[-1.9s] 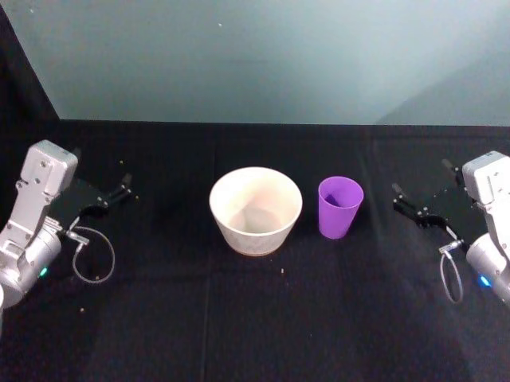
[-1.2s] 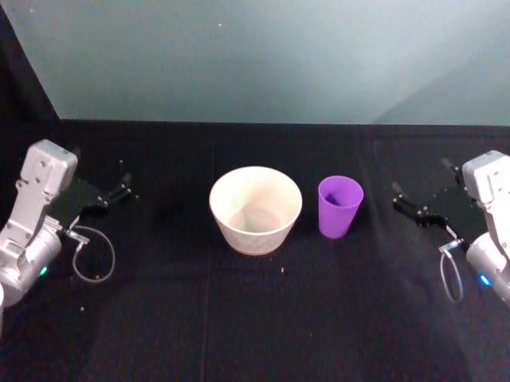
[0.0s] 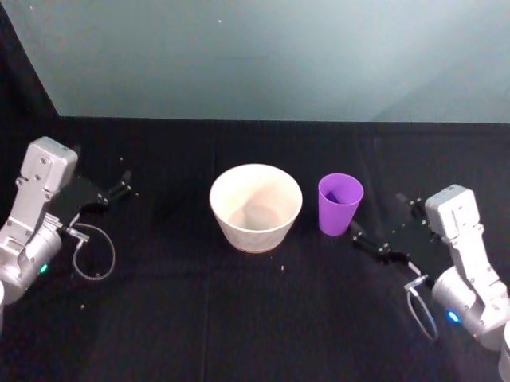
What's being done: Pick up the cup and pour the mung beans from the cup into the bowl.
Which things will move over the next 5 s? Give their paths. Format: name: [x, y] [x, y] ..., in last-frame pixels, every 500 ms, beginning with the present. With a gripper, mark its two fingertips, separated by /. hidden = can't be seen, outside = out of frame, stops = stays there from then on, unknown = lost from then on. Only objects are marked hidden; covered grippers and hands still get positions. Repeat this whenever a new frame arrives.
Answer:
purple plastic cup: [339, 206] [339, 206] [339, 206] [345, 190] [348, 165] stops
robot's right gripper: [354, 225]/[397, 198] [325, 217]/[366, 193] [315, 202]/[356, 183] [323, 184]/[355, 169] [323, 160]/[356, 142] stops

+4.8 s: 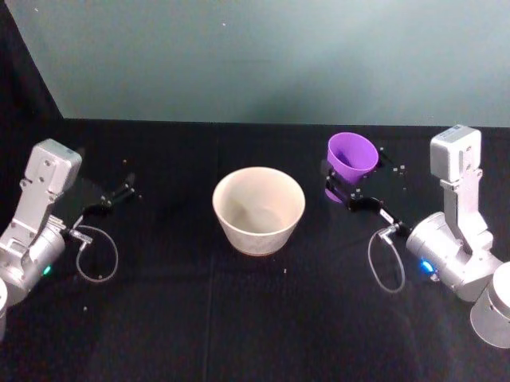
purple plastic cup: [350, 166] [348, 165] [347, 165] [346, 164] [346, 162] [340, 159] [320, 151] [297, 153] [291, 160] [288, 164] [285, 165]
green mung beans: hidden hidden hidden hidden hidden hidden [327, 159] [305, 161] hidden [280, 180] [276, 180]
robot's right gripper: [322, 161]/[355, 143] [322, 161]/[355, 143] [322, 161]/[355, 143] [322, 161]/[355, 143] [322, 161]/[355, 143] [321, 161]/[353, 141] [301, 165]/[327, 133] [281, 167]/[294, 129] [278, 176]/[281, 139] [276, 178]/[272, 144] [275, 180]/[267, 148]

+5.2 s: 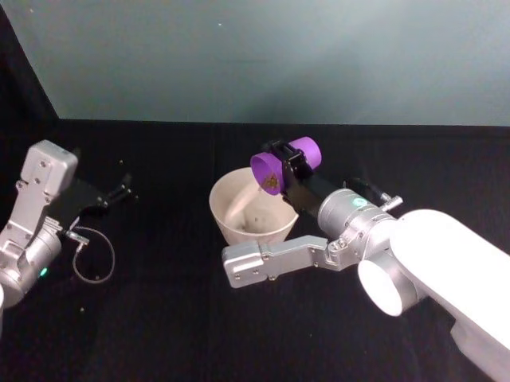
purple plastic cup: [284, 165] [287, 162] [290, 160] [290, 159] [288, 161] [287, 163] [284, 164] [282, 165] [282, 164] [278, 161] [270, 156]
green mung beans: [273, 181] [274, 180] [275, 179] [273, 182] [270, 187] [267, 193] [262, 203] [258, 208] [256, 214] stops
robot's right gripper: [275, 180]/[265, 148] [275, 179]/[265, 148] [277, 177]/[267, 146] [277, 176]/[267, 145] [275, 177]/[264, 146] [275, 177]/[263, 146] [275, 178]/[263, 148] [275, 180]/[260, 152] [276, 181]/[260, 153] [277, 176]/[255, 154] [272, 173]/[241, 163]

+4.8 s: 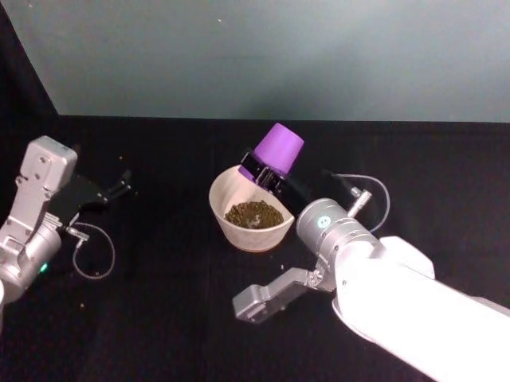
purple plastic cup: [272, 156] [268, 155] [270, 153] [305, 131] [335, 118] [343, 126] [343, 127] [351, 126] [359, 132] [351, 163] [344, 188]
robot's right gripper: [273, 174]/[244, 161] [272, 171]/[238, 165] [274, 168]/[241, 160] [294, 142]/[288, 110] [317, 125]/[343, 91] [318, 131]/[353, 106] [318, 132]/[353, 107] [318, 132]/[353, 107] [335, 133]/[371, 115] [328, 162]/[359, 146] [321, 187]/[350, 170]

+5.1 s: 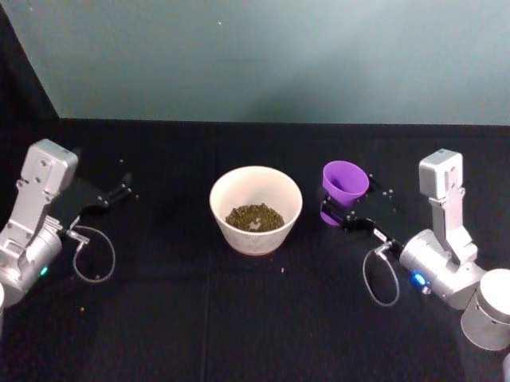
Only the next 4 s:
purple plastic cup: [343, 192] [341, 204] stops
robot's right gripper: [320, 189]/[349, 172] [319, 194]/[353, 175] [318, 190]/[357, 167] [333, 145]/[379, 121] [399, 127]/[452, 110] [393, 170]/[441, 156] stops

